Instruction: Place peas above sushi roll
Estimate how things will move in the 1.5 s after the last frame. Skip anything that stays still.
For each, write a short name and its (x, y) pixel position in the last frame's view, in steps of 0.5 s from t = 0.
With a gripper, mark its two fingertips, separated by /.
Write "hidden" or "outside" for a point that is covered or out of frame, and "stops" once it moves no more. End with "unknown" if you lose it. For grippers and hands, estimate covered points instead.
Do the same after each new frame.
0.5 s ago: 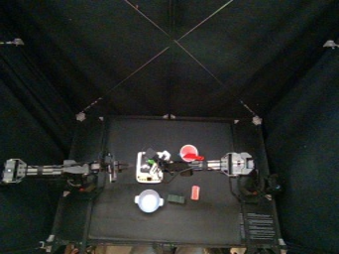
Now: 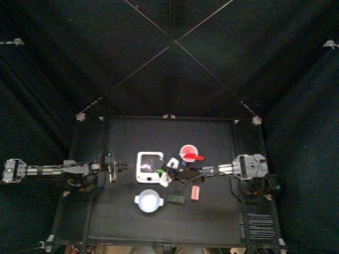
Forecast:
right gripper: (160, 166)/(155, 178) (174, 178)/(171, 191) (173, 185)/(170, 198) (172, 191)/(169, 204)

